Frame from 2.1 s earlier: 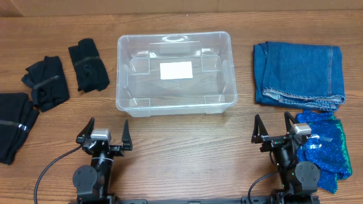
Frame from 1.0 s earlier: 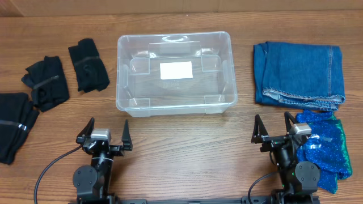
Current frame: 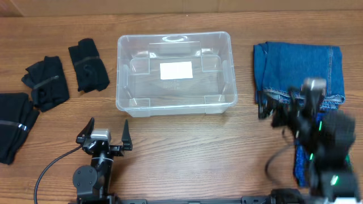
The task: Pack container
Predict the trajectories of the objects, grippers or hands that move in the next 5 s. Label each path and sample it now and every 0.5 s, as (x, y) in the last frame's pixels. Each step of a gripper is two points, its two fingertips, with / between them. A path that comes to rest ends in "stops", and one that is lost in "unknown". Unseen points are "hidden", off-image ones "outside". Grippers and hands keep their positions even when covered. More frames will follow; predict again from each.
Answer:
folded blue jeans: (299, 75) (299, 75) (299, 75) (299, 75) (299, 75) (299, 73) (298, 70) (293, 70) (286, 63) (256, 41) (214, 45)
robot's right gripper: (259, 88)/(288, 85) (251, 66)/(275, 72) (280, 71)/(293, 96) (285, 89)/(290, 114) (285, 89)/(289, 110) (284, 83)/(289, 100) (287, 87)/(289, 91) (290, 84)/(294, 88) (302, 46)/(307, 50) (261, 23)/(266, 25) (203, 35)/(209, 38)

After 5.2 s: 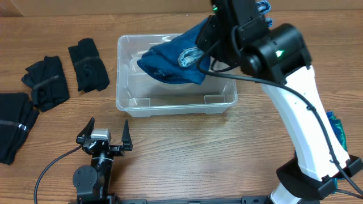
clear plastic bin: (176, 73) (178, 73) (181, 65) (181, 59) (181, 58) (181, 58) (181, 58) (181, 58) (182, 61) stops
folded blue jeans: (197, 47) (183, 49) (186, 39) (181, 44) (182, 57) (183, 61) (183, 61) (183, 61) (183, 63) stops
robot's right gripper: (202, 36)/(207, 39) (177, 40)/(182, 43) (177, 33)/(181, 37) (171, 40)/(176, 42) (165, 42)/(181, 47) (170, 56)/(187, 59) (181, 57)/(181, 57) (180, 76)/(180, 76) (181, 87)/(181, 87) (181, 79)/(181, 79) (237, 54)/(237, 54)

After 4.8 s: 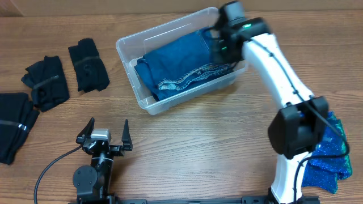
clear plastic bin: (182, 61) (182, 61) (185, 63) (190, 67) (192, 69) stops
folded blue jeans: (183, 65) (183, 65) (186, 66) (191, 71) (192, 73) stops
robot's right gripper: (221, 58)/(221, 58) (240, 59)/(240, 59) (244, 72)/(244, 72) (244, 92)/(244, 92) (224, 98)/(224, 98) (201, 82)/(201, 82) (171, 97)/(171, 97) (173, 95)/(173, 95) (201, 48)/(212, 47) (312, 64)/(330, 73) (317, 121)/(332, 137)

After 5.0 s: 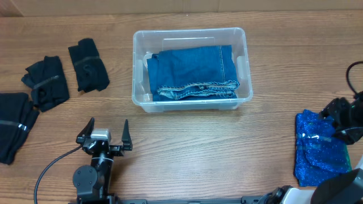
blue sequined cloth: (322, 150) (322, 150) (322, 150) (322, 150) (320, 148) (313, 134) (304, 106) (285, 70) (249, 59) (212, 48) (194, 41)
robot's right gripper: (318, 119)/(333, 135) (321, 121)/(342, 141) (335, 127)/(349, 150) (340, 120)/(358, 140) (329, 129)/(340, 142) (329, 120)/(329, 121) (314, 83)/(314, 83) (307, 43)/(307, 43) (259, 22)/(260, 22) (203, 37)/(203, 37) (202, 22)/(202, 22)

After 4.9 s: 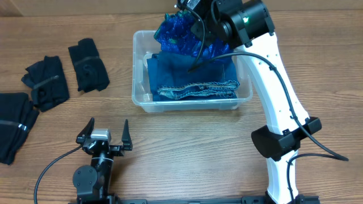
blue sequined cloth: (194, 39) (194, 56) stops
robot's left gripper: (95, 119)/(126, 120) (95, 119)/(126, 120) (95, 119)/(126, 120) (95, 119)/(126, 120) (95, 119)/(126, 120) (95, 119)/(126, 120) (95, 119)/(126, 120) (95, 119)/(126, 120) (95, 119)/(126, 120) (102, 119)/(132, 124) (102, 94)/(133, 101)
robot's right gripper: (202, 21)/(202, 21) (198, 38)/(198, 37) (186, 53)/(199, 27) (186, 30)/(186, 30) (192, 47)/(192, 47) (210, 52)/(210, 52) (197, 42)/(205, 42) (187, 50)/(196, 50) (192, 39)/(216, 38) (313, 13)/(339, 29) (345, 21)/outside

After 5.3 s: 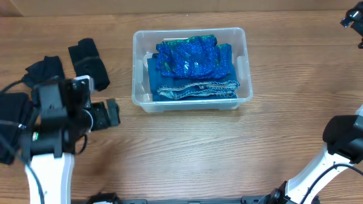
large folded black garment: (12, 126) (12, 126) (12, 126) (12, 126) (18, 121) (24, 116) (24, 79) (116, 20) (190, 33) (194, 42) (197, 49)
robot's left gripper: (87, 112)/(118, 105) (37, 137)/(60, 116) (12, 127)/(44, 125) (9, 128)/(39, 135) (14, 120)/(30, 121) (39, 112)/(40, 112) (18, 65)/(18, 64) (130, 2)/(131, 2) (194, 15)/(194, 16) (203, 29)/(203, 29) (211, 36)/(211, 37)

